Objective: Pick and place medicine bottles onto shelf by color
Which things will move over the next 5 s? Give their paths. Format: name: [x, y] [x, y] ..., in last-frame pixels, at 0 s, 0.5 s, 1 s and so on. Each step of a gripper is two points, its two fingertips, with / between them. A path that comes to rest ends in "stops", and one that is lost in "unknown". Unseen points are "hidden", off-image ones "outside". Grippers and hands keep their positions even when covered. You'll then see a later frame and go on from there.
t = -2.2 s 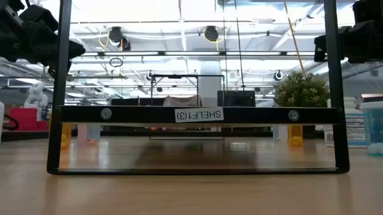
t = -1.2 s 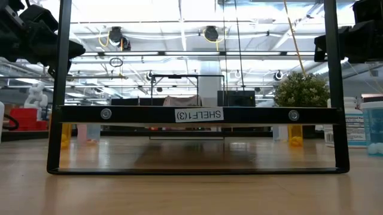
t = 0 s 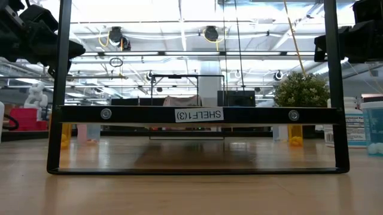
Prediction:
robot's left gripper: [84, 51]/[83, 49] [84, 51]/[83, 49] [84, 51]/[83, 49] [87, 50]/[85, 49] [89, 52]/[87, 51] [89, 48]/[88, 47] [89, 37]/[89, 37] outside outside [85, 21]/[84, 20] [88, 41]/[84, 38]
robot's right gripper: [317, 50]/[317, 50] [317, 50]/[317, 50] [317, 50]/[317, 50] [317, 50]/[317, 50] [317, 50]/[317, 50] [317, 50]/[317, 50] [317, 49]/[317, 49] [317, 48]/[317, 48] [315, 34]/[315, 34] [299, 46]/[299, 46] [301, 35]/[301, 35]

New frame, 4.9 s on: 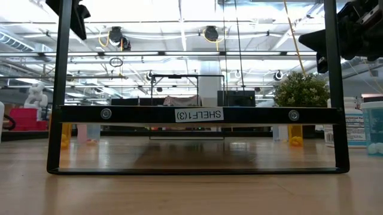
orange pill bottle: [64, 127] [64, 127] [64, 127] [64, 127] [64, 127] [64, 127] [64, 127] [64, 127] [64, 127] [74, 110] [88, 90]
robot's left gripper: [86, 41]/[82, 38] [94, 40]/[90, 37] [103, 36]/[100, 32] [107, 36]/[105, 32] [99, 66]/[96, 64] [85, 88]/[83, 86] [67, 102]/[72, 101] [64, 112]/[72, 114] [60, 119]/[66, 122] [63, 117]/[68, 120] [92, 82]/[94, 80]
robot's right gripper: [300, 39]/[300, 39] [298, 9]/[298, 9] outside outside [254, 1]/[254, 1] [249, 10]/[249, 10] stops

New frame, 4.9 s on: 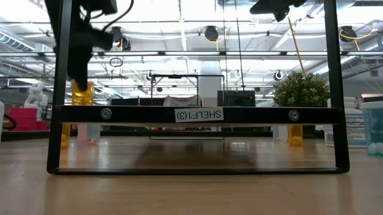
orange pill bottle: [83, 97] [112, 62] [140, 60] [157, 82] [161, 95] [164, 99] [169, 101] [170, 105] [170, 107] stops
robot's left gripper: [85, 91]/[87, 90] [116, 51]/[117, 45] [146, 55]/[144, 51] [158, 78]/[158, 79] [165, 87]/[165, 88] [165, 93]/[165, 94] [170, 96]/[171, 97] [171, 102]/[172, 103] [171, 101]/[172, 103] [171, 101]/[173, 103] [174, 71]/[177, 70]
robot's right gripper: [251, 12]/[251, 12] [252, 15]/[252, 15] [255, 18]/[255, 18] stops

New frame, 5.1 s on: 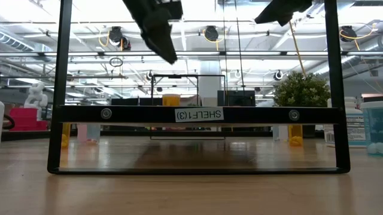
robot's left gripper: [172, 62]/[175, 60] [152, 54]/[154, 50] [136, 50]/[135, 44] [126, 54]/[122, 45] [119, 46]/[115, 34] [119, 41]/[114, 26] [122, 45]/[118, 33] stops
robot's right gripper: [256, 21]/[256, 21] [255, 29]/[255, 29] [268, 28]/[268, 28] [302, 12]/[302, 12] outside outside outside outside outside outside outside

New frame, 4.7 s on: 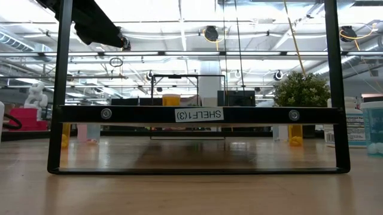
orange pill bottle: hidden hidden [366, 19] [315, 27] [253, 36] [222, 52] [217, 66] [211, 80] [205, 93] [203, 94] [201, 95]
robot's left gripper: [124, 45]/[120, 34] [125, 45]/[121, 34] [135, 55]/[135, 49] [137, 59]/[137, 55] [140, 55]/[141, 52] stops
robot's right gripper: outside outside outside [304, 7]/[300, 26] [248, 22]/[250, 34] [220, 45]/[222, 53] [216, 60]/[218, 66] [209, 78]/[213, 83] [204, 91]/[207, 95] [202, 89]/[205, 93] [201, 90]/[205, 94]

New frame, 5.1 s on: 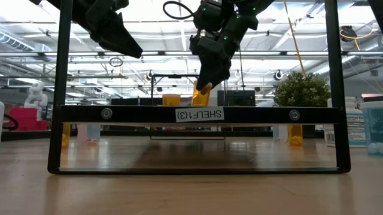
orange pill bottle: [201, 95] [200, 96] [203, 95] [201, 79] [202, 98] [204, 101] [206, 105] [206, 107] stops
black metal shelf: [199, 107] [199, 107] [197, 107] [197, 107] [200, 107] [203, 107] [206, 107] stops
robot's right gripper: [201, 90]/[205, 94] [201, 93]/[205, 96] [202, 88]/[207, 91] [201, 72]/[205, 78] [201, 91]/[207, 95] [202, 92]/[210, 96] [202, 99]/[212, 103] [202, 99]/[212, 102] [199, 96]/[209, 100] [205, 84]/[213, 88] [209, 101]/[213, 103]

